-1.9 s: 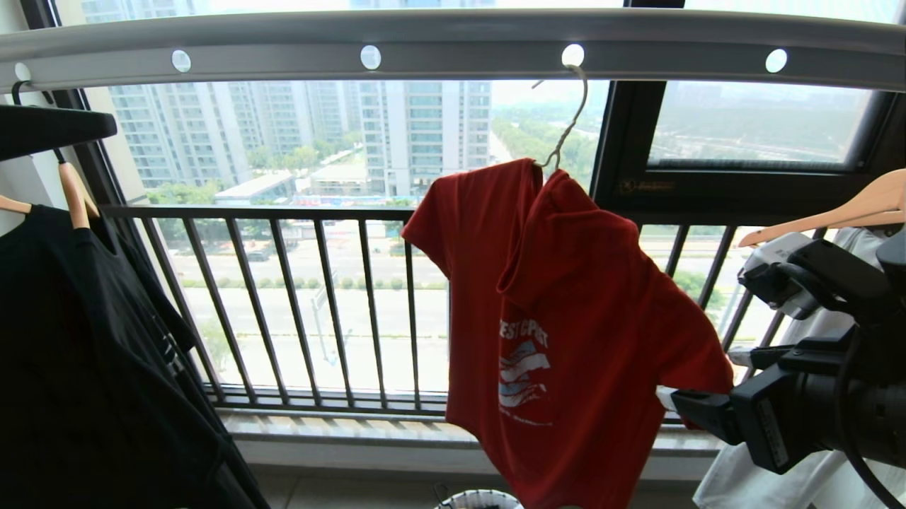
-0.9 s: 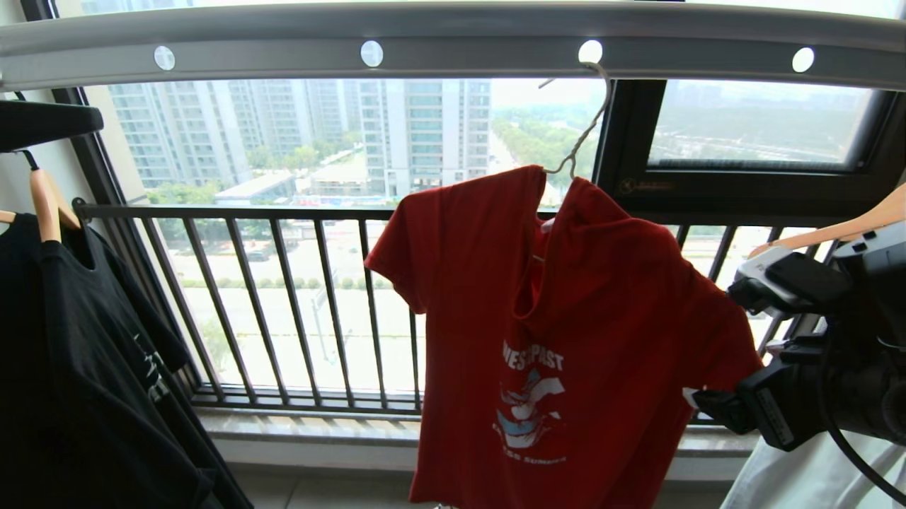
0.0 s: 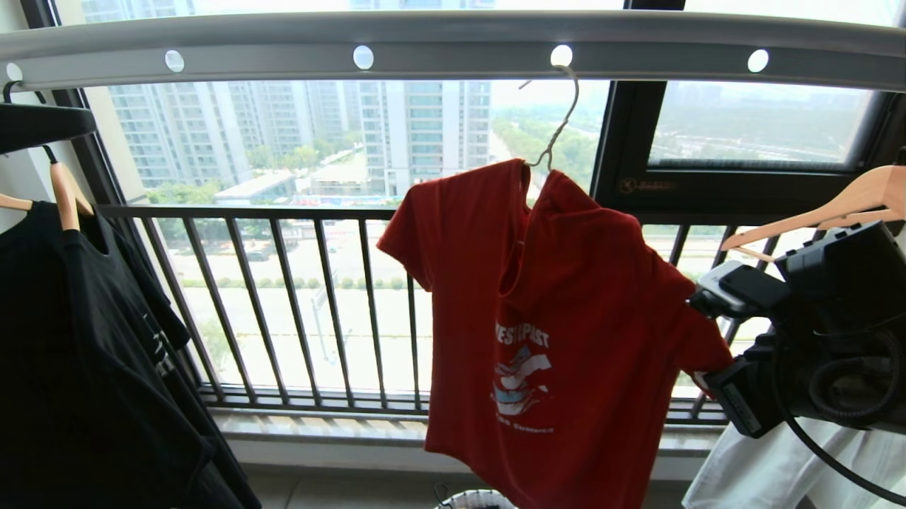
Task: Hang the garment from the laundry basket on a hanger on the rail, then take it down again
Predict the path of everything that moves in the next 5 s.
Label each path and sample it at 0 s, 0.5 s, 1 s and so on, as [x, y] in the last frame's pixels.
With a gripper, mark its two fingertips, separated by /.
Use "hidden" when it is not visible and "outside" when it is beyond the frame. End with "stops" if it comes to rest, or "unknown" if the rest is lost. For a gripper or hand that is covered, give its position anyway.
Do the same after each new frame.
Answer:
red printed T-shirt: [549, 336] [557, 342] [560, 348] [562, 354] [561, 353] [556, 348] [543, 339] [571, 347] [600, 357] stops
white wire hanger: [538, 198] [542, 201] [555, 205] [568, 210] [570, 212] [561, 212] [548, 210] [563, 211] [584, 215] stops
robot's left gripper: [101, 118]/[104, 118] [100, 118]/[103, 118] [99, 118]/[102, 118] [92, 115]/[95, 115] [91, 114]/[94, 114] [92, 115]/[95, 115] [95, 118]/[98, 118] [105, 130]/[108, 130] [153, 149]/[156, 150] [215, 184]/[217, 185] [227, 196]/[229, 197]
robot's right gripper: [707, 380]/[725, 368] [727, 410]/[728, 409] [734, 445]/[735, 443] [738, 460]/[739, 459] [731, 464]/[742, 453] [729, 479]/[775, 433] [738, 452]/[801, 390] [759, 405]/[790, 376] [770, 292]/[772, 290] [710, 212]/[712, 210] [604, 196]/[650, 159]

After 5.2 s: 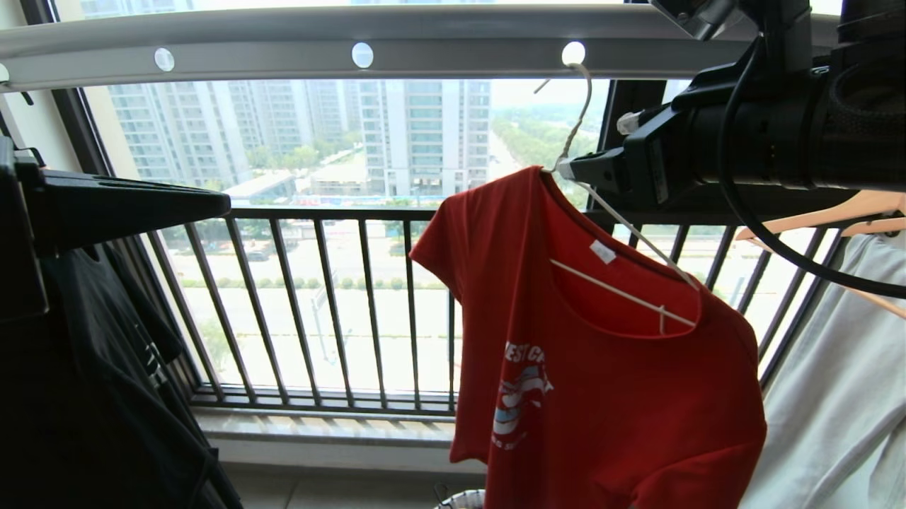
red printed T-shirt: [595, 359] [564, 353] [513, 371] [489, 382] [519, 372] [539, 368] [548, 368] [559, 370] [583, 374] [596, 377] [596, 378]
white wire hanger: [579, 218] [555, 212] [530, 214] [520, 215] [538, 217] [550, 219] [556, 222] [562, 224] [575, 226] stops
robot's left gripper: [226, 195]/[229, 196] [227, 196]/[230, 197] [247, 209]/[249, 210] [329, 235]/[331, 237] [334, 240]/[336, 241] [331, 238]/[334, 240] [331, 238]/[333, 239] [415, 243]/[417, 244] [494, 236]/[496, 236] [494, 227]/[532, 233] [486, 221]/[545, 231]
robot's right gripper: [566, 172]/[623, 133] [509, 150]/[577, 112] [518, 133]/[526, 128] [523, 135]/[525, 133] [521, 149]/[544, 136] [511, 144]/[567, 116] [530, 137]/[542, 131] [529, 135]/[541, 129] [531, 128]/[542, 122] [524, 128]/[534, 122] [517, 127]/[528, 121]

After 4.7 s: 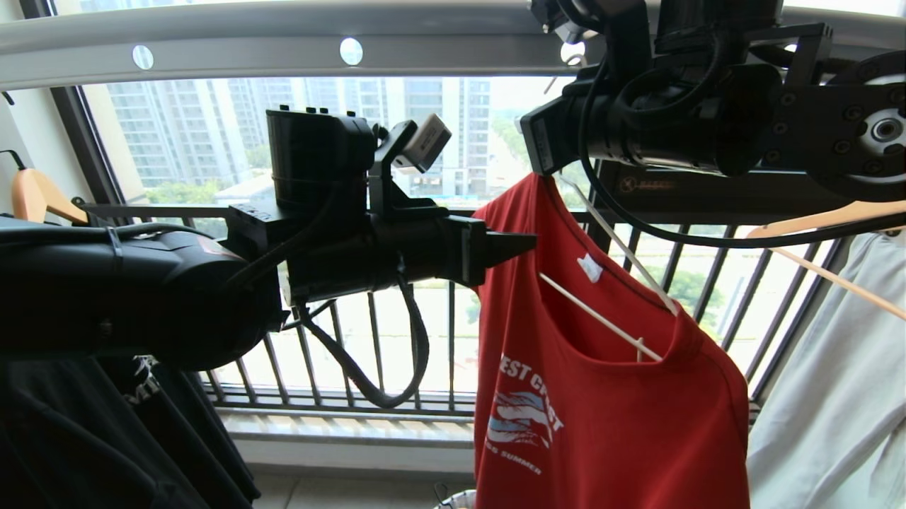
red printed T-shirt: [597, 378] [595, 379] [596, 379] [592, 377] [578, 370] [570, 368] [588, 368] [588, 368] [599, 372] [613, 380] [597, 378]
robot's left gripper: [491, 227]/[538, 235] [478, 214]/[540, 224] [460, 210]/[528, 221] [469, 207]/[505, 212] [464, 177]/[466, 177] [449, 170]/[451, 170] [443, 181]/[445, 181] [463, 176]/[466, 176] [443, 185]/[479, 185] [401, 217]/[442, 219] [369, 213]/[372, 213]
robot's right gripper: [520, 128]/[531, 122] [517, 125]/[528, 120] [514, 123]/[524, 117] [514, 122]/[524, 116] [515, 127]/[526, 122] [521, 127]/[531, 121] [523, 126]/[534, 120] [523, 126]/[534, 120] [522, 128]/[533, 122] [521, 130]/[531, 124] [510, 145]/[540, 128]

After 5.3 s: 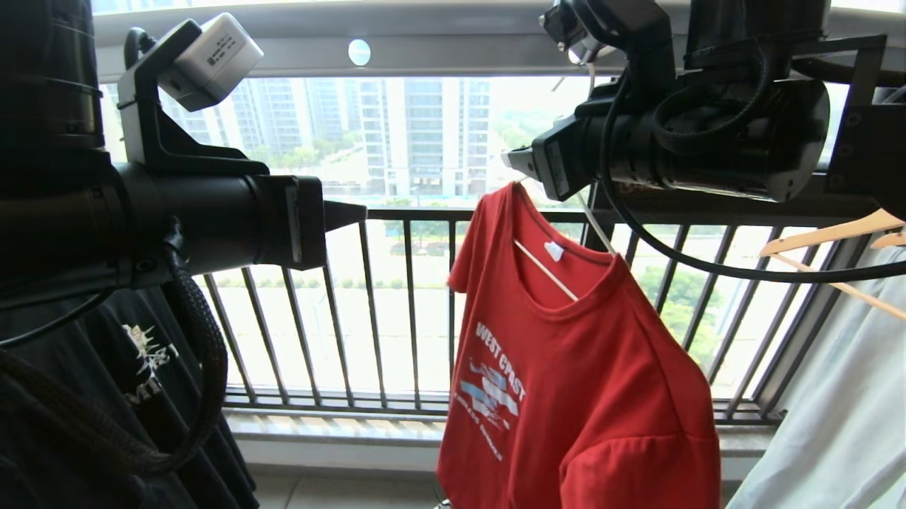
red printed T-shirt: [578, 373] [563, 362] [575, 362] [542, 364] [528, 372] [522, 369] [515, 357] [508, 345] [504, 345] [510, 349] [508, 354]
white wire hanger: [572, 221] [565, 212] [563, 209] [551, 211] [550, 217] [548, 217] [541, 214] [534, 210] [527, 208] [533, 213] [533, 217]
robot's left gripper: [361, 206]/[364, 207] [353, 222]/[356, 222] [325, 220]/[328, 221] [101, 276]/[103, 277] outside outside outside outside outside stops
robot's right gripper: [508, 160]/[557, 131] [570, 179]/[643, 134] [829, 142]/[845, 131] outside outside outside outside outside outside stops

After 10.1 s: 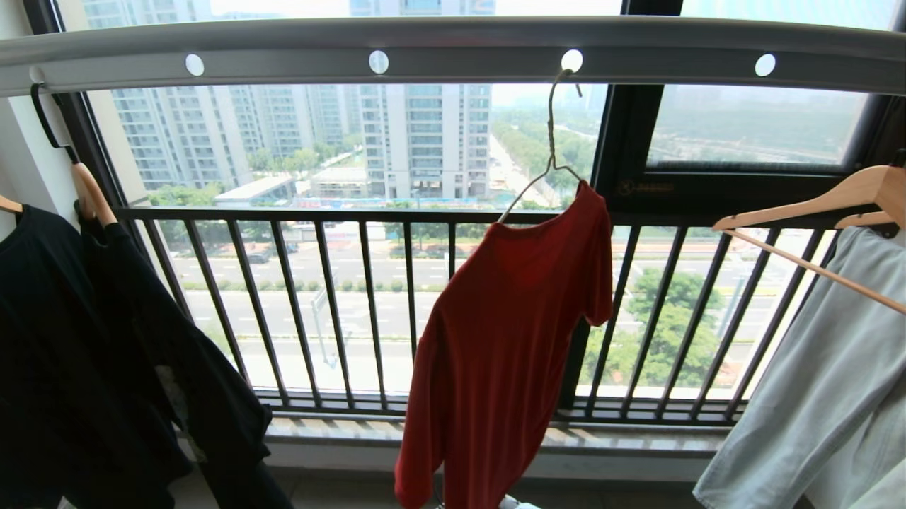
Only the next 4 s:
robot's right gripper: outside outside outside [867, 268]/[868, 268] [743, 245]/[743, 244] [632, 221]/[634, 220] [555, 200]/[561, 200] [510, 197]/[573, 195] [505, 212]/[590, 206]

